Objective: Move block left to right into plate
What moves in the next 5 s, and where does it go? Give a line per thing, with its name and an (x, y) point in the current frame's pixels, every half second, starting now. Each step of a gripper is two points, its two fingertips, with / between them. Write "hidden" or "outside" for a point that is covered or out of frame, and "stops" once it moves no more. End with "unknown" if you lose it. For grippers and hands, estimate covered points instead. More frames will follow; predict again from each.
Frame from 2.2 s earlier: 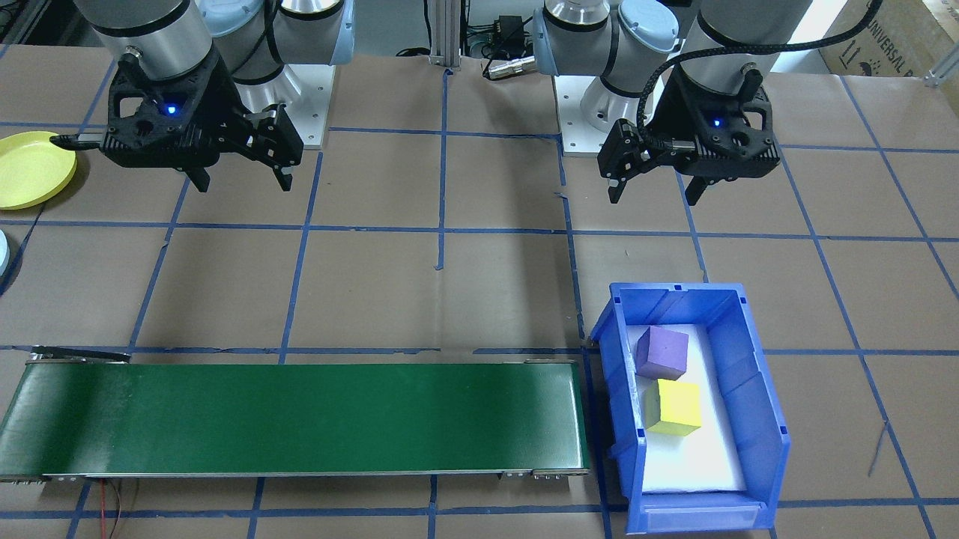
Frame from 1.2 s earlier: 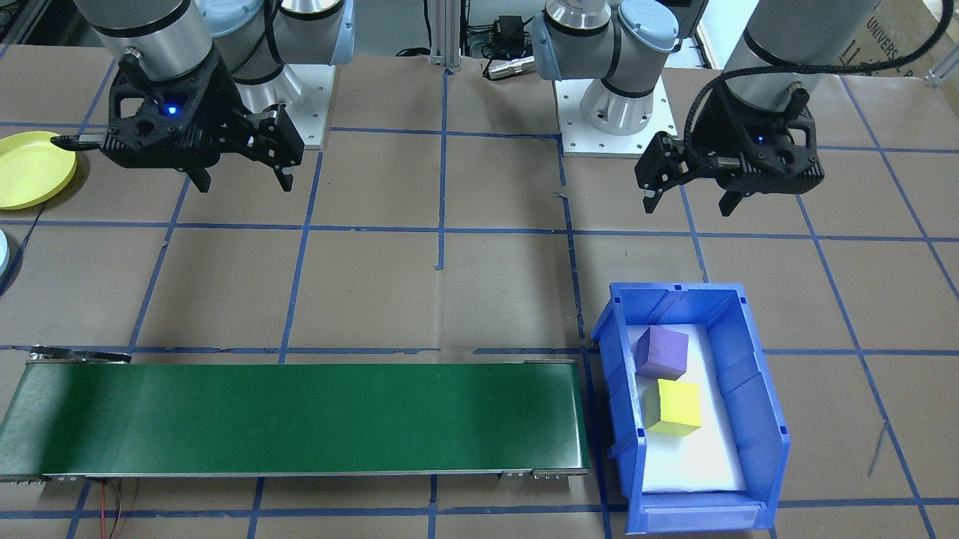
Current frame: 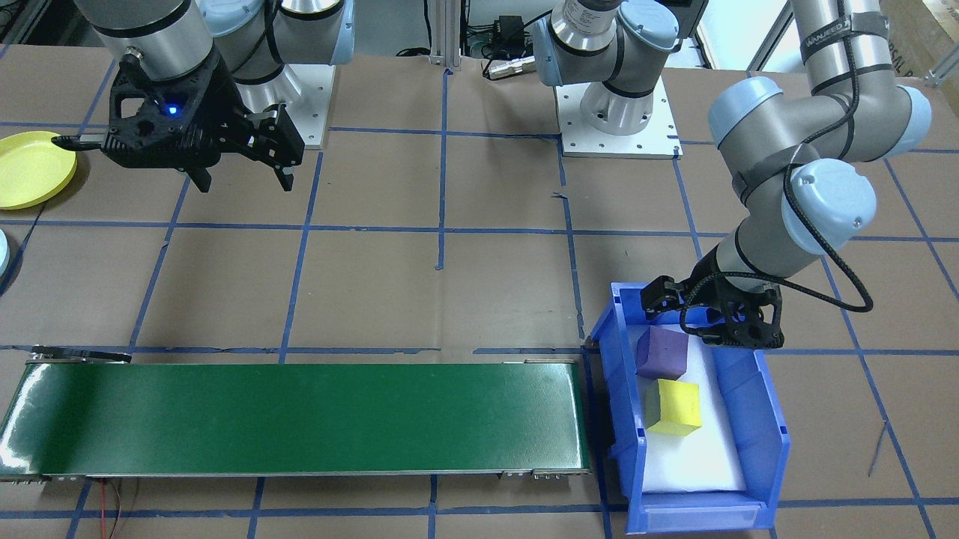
purple block: (661, 352) (661, 352) (661, 352) (649, 347) (600, 327) (552, 307) (516, 302) (531, 358) (547, 414) (540, 420) (520, 421)
right gripper: (650, 317)/(713, 338) (642, 338)/(700, 360) (640, 350)/(692, 364) (627, 354)/(675, 359) (577, 329)/(627, 333) (528, 305)/(579, 307) (491, 298)/(544, 298) (505, 358)/(560, 361) (518, 417)/(575, 423) (552, 411)/(608, 422) (618, 408)/(678, 420)

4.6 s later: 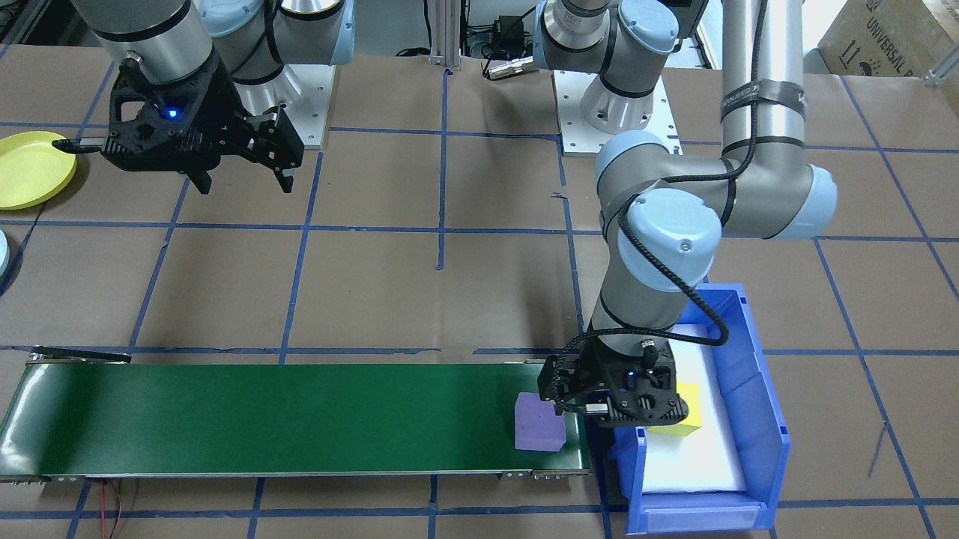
purple block: (539, 421) (517, 421) (494, 421) (472, 421) (449, 421) (424, 421) (400, 421) (375, 422) (353, 422) (333, 422) (306, 422)
yellow block: (673, 406) (673, 406) (673, 406) (673, 406) (673, 406) (667, 398) (647, 370) (627, 343) (597, 355) (559, 401) (540, 408)
left gripper: (205, 193)/(288, 192) (205, 193)/(288, 192) (205, 193)/(287, 192) (201, 195)/(284, 194) (198, 196)/(281, 195) (186, 198)/(268, 198) (152, 205)/(234, 207) (118, 212)/(200, 217) (86, 253)/(167, 258) (57, 323)/(134, 325) (59, 387)/(133, 384)
right gripper: (556, 410)/(611, 422) (626, 408)/(687, 420) (691, 406)/(757, 418) (675, 405)/(738, 422) (660, 403)/(719, 423) (645, 391)/(700, 410) (626, 362)/(680, 373) (608, 334)/(659, 337) (580, 345)/(631, 348) (544, 390)/(595, 398) (527, 395)/(592, 409)

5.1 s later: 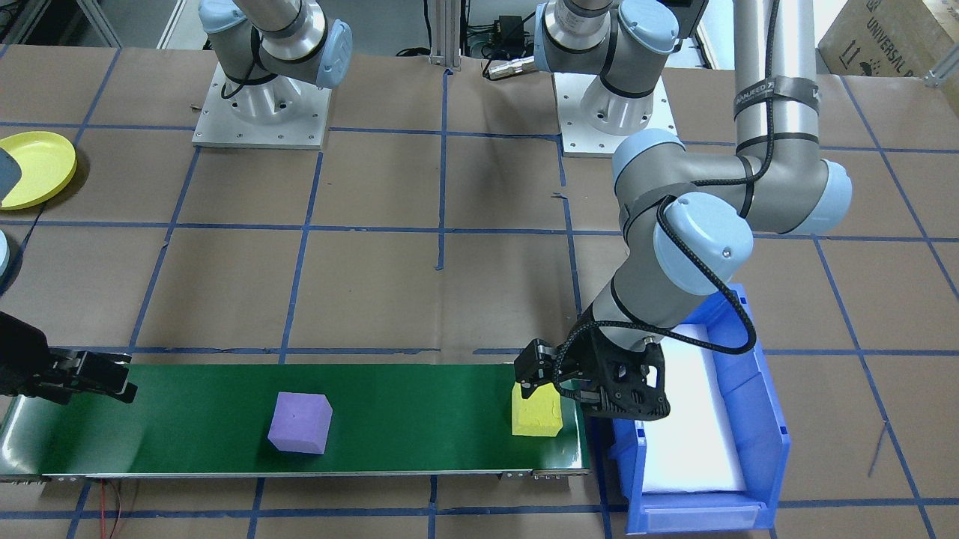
purple block: (300, 422) (273, 422) (246, 422) (220, 422) (194, 422) (167, 423) (141, 423) (117, 424) (91, 420) (52, 410) hidden
yellow block: (536, 409) (511, 408) (485, 407) (461, 407) (437, 407) (412, 408) (386, 408) (364, 409) (342, 409) (312, 409) (287, 409)
left gripper: (60, 401)/(133, 397) (67, 411)/(135, 405) (73, 419)/(136, 413) (73, 418)/(135, 411) (73, 417)/(134, 409) (75, 419)/(134, 412) (77, 424)/(136, 417) (73, 429)/(133, 425) (51, 428)/(117, 428) (15, 415)/(84, 413) outside
right gripper: (524, 395)/(592, 410) (589, 295)/(662, 303) (649, 200)/(727, 202) (647, 194)/(724, 196) (645, 187)/(721, 190) (649, 184)/(724, 187) (656, 184)/(733, 186) stops

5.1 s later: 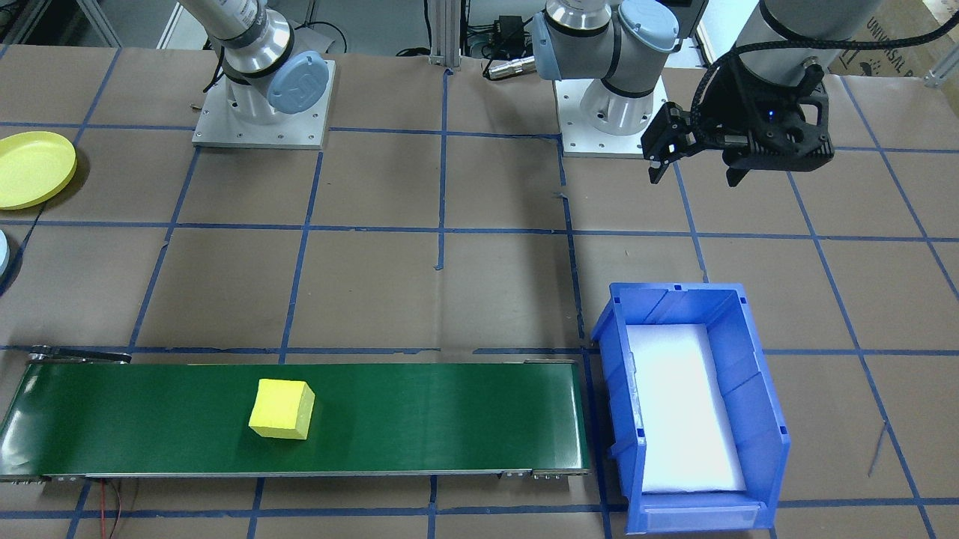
yellow block: (282, 409) (263, 409) (244, 409) (217, 409) (187, 409) (158, 408) (131, 407) (104, 406) (58, 327) (7, 230) (6, 181)
left gripper: outside outside outside outside outside (80, 383)/(141, 390) (76, 391)/(137, 398) (73, 398)/(133, 406) (42, 324)/(81, 324) (4, 231)/(18, 223) (0, 183)/(22, 178)

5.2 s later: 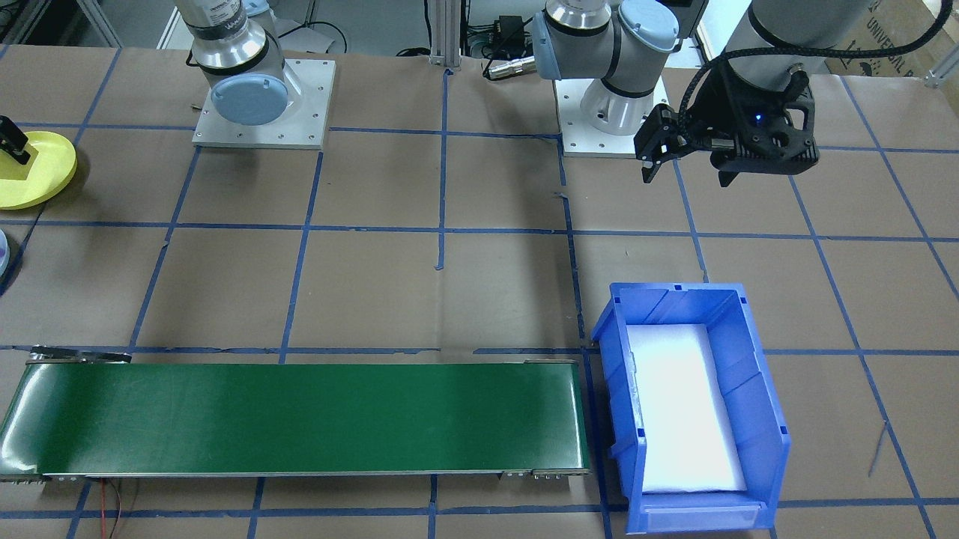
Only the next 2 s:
yellow block: (9, 160) (25, 170) hidden hidden (27, 171)
left gripper: (0, 162)/(28, 159) (0, 167)/(34, 161) (29, 216)/(91, 204) (62, 269)/(153, 251) (160, 229)/(235, 230)

